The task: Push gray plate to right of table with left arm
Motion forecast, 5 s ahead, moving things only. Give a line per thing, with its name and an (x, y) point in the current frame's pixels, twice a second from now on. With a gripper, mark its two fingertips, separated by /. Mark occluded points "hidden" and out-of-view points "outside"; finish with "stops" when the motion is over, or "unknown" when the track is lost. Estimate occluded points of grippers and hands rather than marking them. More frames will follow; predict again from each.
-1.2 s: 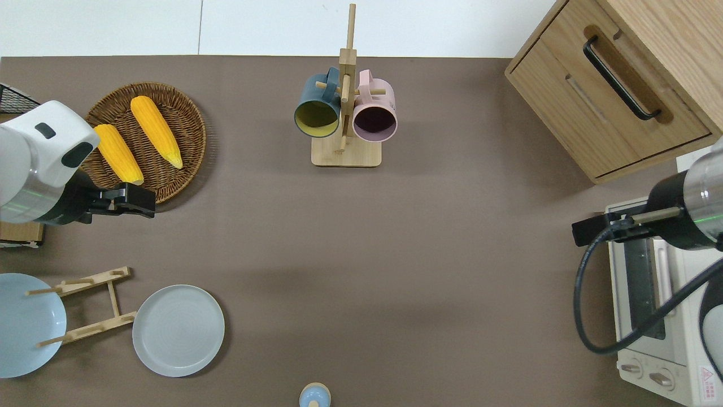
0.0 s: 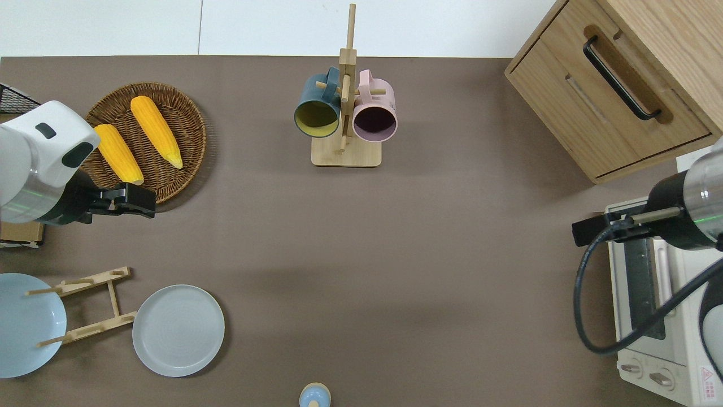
gray plate: (179, 330) (179, 330) (179, 330) (179, 330) (179, 330) (179, 330) (179, 330) (181, 324) (185, 313) (187, 312) (199, 307)
left gripper: (155, 194)/(155, 213) (151, 222)/(151, 239) (153, 247)/(153, 262) (158, 269)/(159, 283) (163, 292)/(165, 305) (166, 295)/(167, 308) (169, 295)/(167, 308) (166, 294)/(166, 308) (158, 293)/(163, 308) (160, 295)/(164, 309) (175, 299)/(174, 311)

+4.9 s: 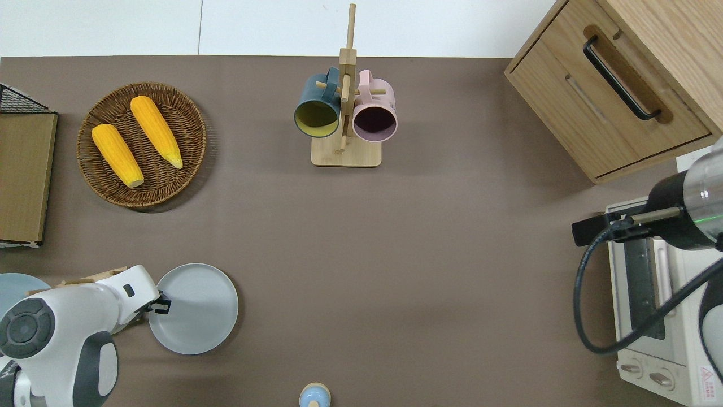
gray plate: (193, 309) (233, 298) (277, 291) (319, 290) (347, 286) (367, 284) (376, 283) (388, 282) (399, 282) stops
left gripper: (169, 300)/(168, 312) (210, 293)/(210, 305) (256, 288)/(256, 300) (302, 288)/(302, 300) (331, 285)/(332, 296) (351, 284)/(353, 294) (361, 283)/(364, 293) (376, 281)/(378, 292) (382, 278)/(384, 289) (309, 262)/(309, 276) (168, 232)/(167, 250)

